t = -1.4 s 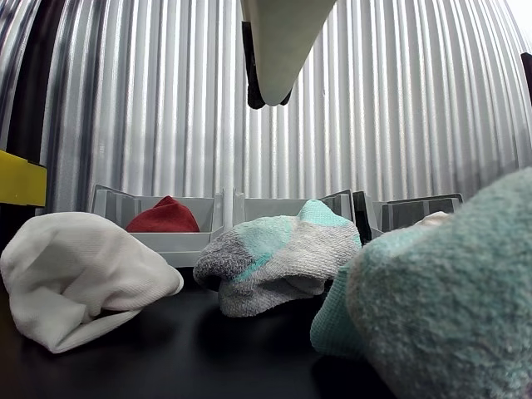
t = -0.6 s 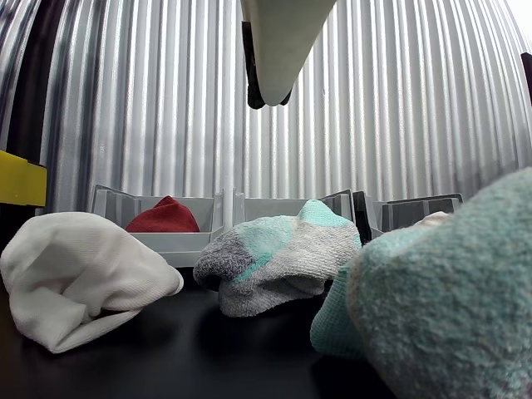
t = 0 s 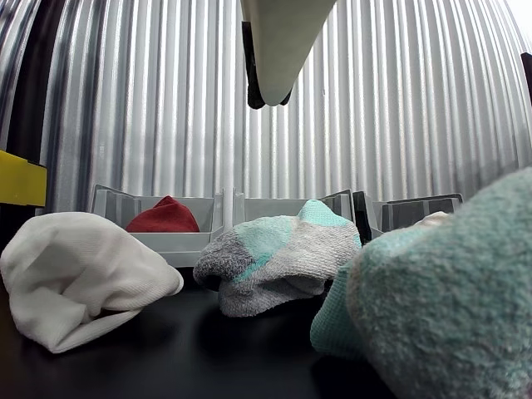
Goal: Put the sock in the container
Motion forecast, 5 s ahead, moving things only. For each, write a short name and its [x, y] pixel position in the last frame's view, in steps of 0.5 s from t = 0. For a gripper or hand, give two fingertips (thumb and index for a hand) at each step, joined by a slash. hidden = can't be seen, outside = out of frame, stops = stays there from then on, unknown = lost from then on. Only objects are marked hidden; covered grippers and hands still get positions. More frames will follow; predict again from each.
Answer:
dark red sock: hidden hidden [397, 278] [377, 277] [342, 276] [308, 274] [301, 272] [281, 272] [275, 271] [271, 271] [279, 273]
white robot gripper: [273, 104]/[257, 107] [274, 128]/[256, 131] [275, 152]/[255, 156] [275, 144]/[256, 147] [276, 114]/[258, 117] [276, 84]/[259, 86] [273, 152]/[261, 153] [272, 181]/[260, 181] [272, 209]/[258, 204] [273, 220]/[244, 192] [274, 267]/[246, 232]
human hand: outside outside outside outside outside [506, 188]/[500, 193] [492, 191]/[487, 196] [475, 196]/[471, 200] [471, 197]/[467, 204] [469, 196]/[465, 203] [475, 204]/[471, 211]

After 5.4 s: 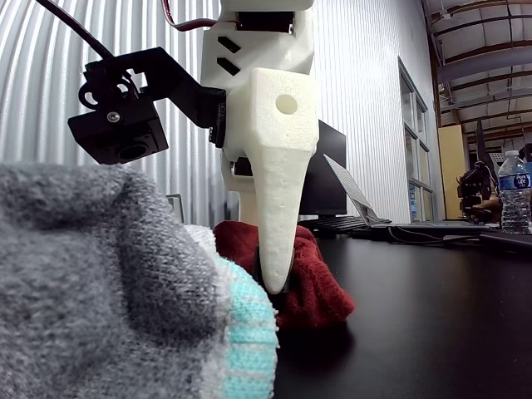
dark red sock: [280, 275] [276, 155] [271, 35] [271, 6] [272, 34] [271, 94] [270, 134] [268, 143] [266, 177] [266, 190] [266, 190]
white robot gripper: [274, 293]/[254, 262] [274, 169]/[258, 153] [274, 46]/[263, 43] outside [269, 69]/[262, 63] [269, 104]/[261, 97] [269, 142]/[261, 132] [269, 152]/[259, 136] [269, 154]/[255, 121] [269, 153]/[254, 118] [271, 110]/[260, 103]

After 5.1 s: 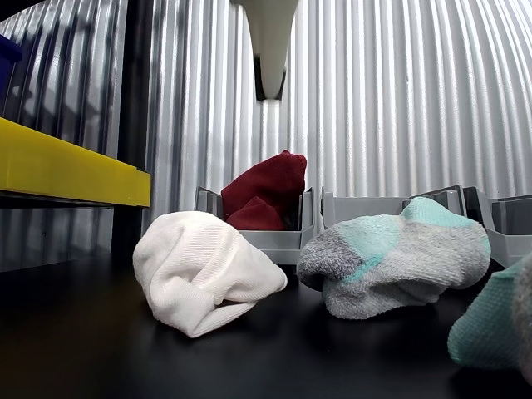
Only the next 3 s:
dark red sock: [266, 190] [263, 191] [181, 190] [140, 189] [126, 188] stops
white robot gripper: [271, 99]/[262, 100] outside outside [277, 27]/[258, 32] [275, 95]/[258, 99] [276, 157]/[257, 161] [276, 175]/[255, 179]

